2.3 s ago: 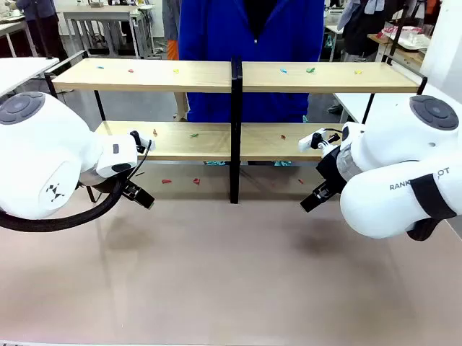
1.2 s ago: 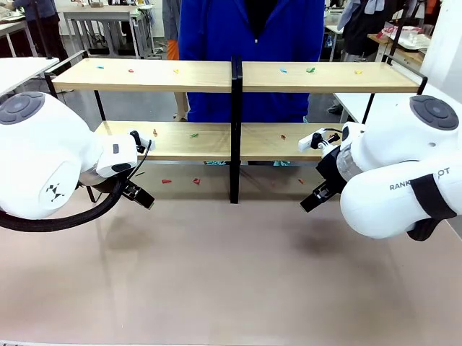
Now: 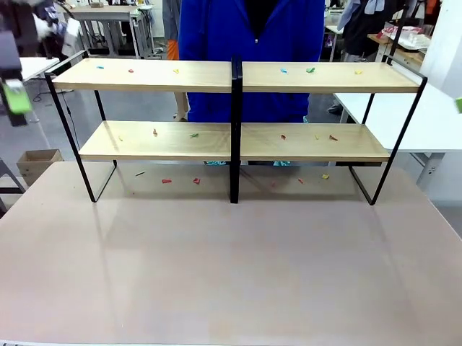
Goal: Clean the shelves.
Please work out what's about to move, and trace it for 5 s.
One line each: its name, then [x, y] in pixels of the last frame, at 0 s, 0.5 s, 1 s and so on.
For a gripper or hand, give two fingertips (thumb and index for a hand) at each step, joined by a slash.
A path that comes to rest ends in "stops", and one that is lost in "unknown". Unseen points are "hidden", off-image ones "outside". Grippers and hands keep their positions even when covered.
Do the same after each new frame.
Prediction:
turquoise microfiber duster: [217, 163] [218, 162] [215, 117] [238, 84] [232, 53] [225, 22] [216, 9] [205, 6] [194, 4] [185, 8] [179, 14]
hand on the left: outside outside [223, 111]/[216, 123] [231, 65]/[225, 74] [233, 38]/[228, 46] [236, 12]/[231, 19] [232, 2]/[225, 10] [225, 3]/[214, 13] [218, 4]/[204, 16] [214, 4]/[202, 16] [211, 4]/[201, 14]
robot's left gripper: [26, 118]/[26, 129] [44, 79]/[36, 104] [29, 82]/[24, 110] [28, 82]/[23, 109] [48, 29]/[34, 60] [88, 57]/[64, 74] [64, 38]/[41, 58] outside/[22, 18] outside/[15, 8] outside outside
robot's right gripper: outside/[453, 106] outside outside outside outside outside outside outside outside stops

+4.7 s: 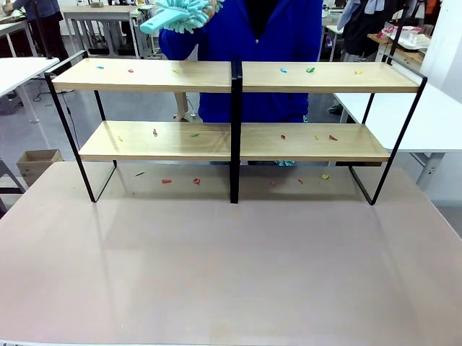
turquoise microfiber duster: [182, 12] [177, 15] [175, 16] [174, 16] [173, 17] [173, 17] [172, 17] [171, 17] [171, 20] stops
hand on the left: [214, 4]/[204, 14] [209, 4]/[200, 14] [207, 6]/[197, 16] [206, 6]/[196, 17] [205, 6]/[195, 18] [204, 6]/[193, 19] [203, 6]/[193, 19] [203, 6]/[193, 19] [202, 7]/[192, 22] stops
robot's left gripper: outside outside [3, 54]/outside [0, 54]/outside outside outside outside [31, 97]/[7, 92] [51, 99]/[26, 93] [49, 96]/[24, 90] [53, 94]/[28, 89]
robot's right gripper: outside outside outside outside/[457, 96] outside/[455, 98] outside/[456, 98] outside/[456, 97] outside/[452, 91] outside/[448, 82] outside/[460, 58] outside/[456, 54]

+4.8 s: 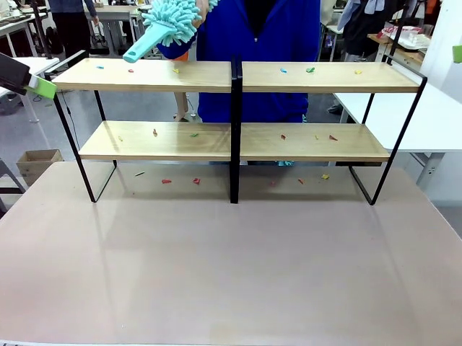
turquoise microfiber duster: [172, 22] [172, 22] [172, 22] [173, 23] [174, 24] [174, 24] [175, 23] [176, 21] [180, 20] [183, 19] [186, 19]
hand on the left: [203, 8]/[193, 23] [203, 9]/[193, 24] [203, 9]/[193, 24] [203, 9]/[193, 25] [203, 10]/[193, 26] [204, 10]/[194, 26] [205, 9]/[196, 24] [206, 9]/[198, 23] [208, 8]/[201, 22] [211, 7]/[205, 21] [214, 6]/[207, 22]
robot's left gripper: [53, 94]/[28, 89] [49, 81]/[22, 78] [36, 40]/[6, 38] [49, 51]/[20, 47] [49, 54]/[21, 49] [51, 57]/[28, 54] [97, 13]/[92, 44] [140, 17]/[129, 52] [172, 25]/[161, 60] [170, 26]/[163, 48] [177, 28]/[170, 46]

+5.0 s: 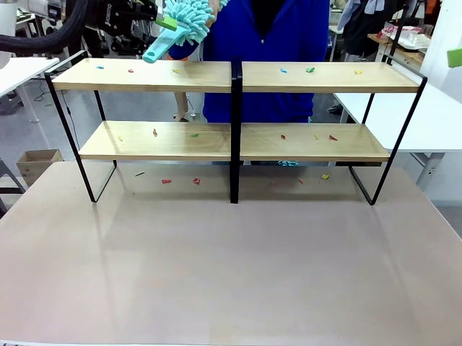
turquoise microfiber duster: [186, 19] [189, 16] [155, 30] [61, 50] [9, 17] [1, 7] [3, 8] [32, 82] [69, 167] [108, 199] [119, 157]
turquoise microfiber duster: [288, 163] [291, 163] [285, 162] hidden hidden hidden hidden [212, 123] [209, 101] [216, 133] [214, 152]
hand on the left: [214, 6]/[207, 22] [222, 4]/[214, 19] [258, 106]/[246, 116] outside [214, 163]/[202, 165] [215, 162]/[205, 164] [223, 163]/[217, 164] [209, 114]/[202, 115] [198, 60]/[187, 68] [214, 104]/[207, 107] [216, 116]/[209, 115]
hand on the right: outside outside outside [290, 164]/[299, 166] [299, 164]/[308, 166] [301, 164]/[309, 165] [296, 163]/[303, 165] outside outside outside outside
robot's left gripper: [177, 28]/[170, 46] [175, 35]/[174, 39] [128, 51]/[127, 55] outside outside outside outside outside outside [19, 218]/[20, 216] [61, 175]/[60, 176]

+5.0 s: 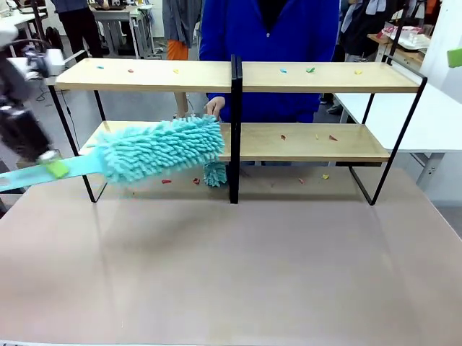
turquoise microfiber duster: [119, 157] [56, 163] [34, 169] [79, 177] [116, 173] [131, 158] [129, 165] [81, 187] [97, 165] [128, 147] [147, 142]
turquoise microfiber duster: [214, 152] [181, 149] [153, 148] [137, 147] [143, 145] [172, 144] [200, 142] [217, 150] [213, 160] hidden [209, 160]
thin green paper scrap: hidden hidden [135, 174] hidden hidden hidden hidden hidden [100, 171] stops
red paper scrap: [167, 181] [147, 179] [136, 177] hidden hidden hidden hidden hidden [97, 174] stops
hand on the left: [216, 116]/[209, 115] [196, 116]/[188, 116] [178, 117]/[169, 118] [164, 119]/[155, 119] [168, 118]/[159, 118] [187, 115]/[177, 117] [197, 116]/[187, 120] [205, 127]/[196, 132] [203, 151]/[193, 154] [200, 162]/[190, 164] [201, 156]/[191, 160]
robot's left gripper: [61, 175]/[60, 176] outside outside outside [56, 199]/[54, 198] [89, 171]/[85, 172] [104, 176]/[101, 177] outside [33, 178]/[31, 178] [98, 164]/[94, 165] [117, 158]/[113, 159]

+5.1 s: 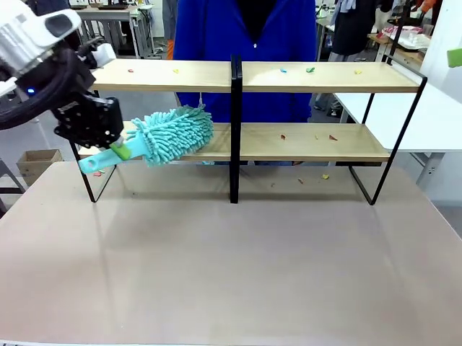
turquoise microfiber duster: [152, 141] [157, 136] [108, 147] [93, 141] [85, 141] [63, 160] [34, 113] [10, 32] [12, 37] [15, 48] [71, 136]
turquoise microfiber duster: [209, 160] [251, 148] [273, 89] [262, 99] [261, 109] [297, 111] [331, 113] [354, 110] [340, 97] [280, 131] hidden
red paper scrap: hidden hidden hidden hidden [264, 142] [303, 144] [341, 146] [379, 181] [387, 192] stops
small dark red paper scrap: [283, 137] [283, 137] [283, 137] [283, 137] [283, 137] hidden hidden [375, 185] stops
yellow paper scrap: [316, 137] [316, 137] [316, 137] [316, 137] [316, 137] hidden hidden [384, 187] stops
reddish brown paper scrap: [333, 138] [333, 138] [333, 138] [333, 138] [333, 138] hidden hidden [406, 134] [415, 176] [417, 186] [417, 186]
hand on the left: [201, 154]/[191, 159] [214, 123]/[205, 128] [237, 76]/[230, 84] [246, 68]/[239, 76] [258, 63]/[250, 72] [283, 64]/[276, 73] [304, 68]/[297, 77] [314, 75]/[307, 83] [295, 67]/[288, 76] [252, 104]/[244, 110] outside
robot's left gripper: [125, 157]/[120, 158] [142, 154]/[137, 156] [97, 172]/[91, 173] [75, 165]/[68, 166] [86, 167]/[80, 168] [43, 191]/[38, 191] outside outside outside outside outside

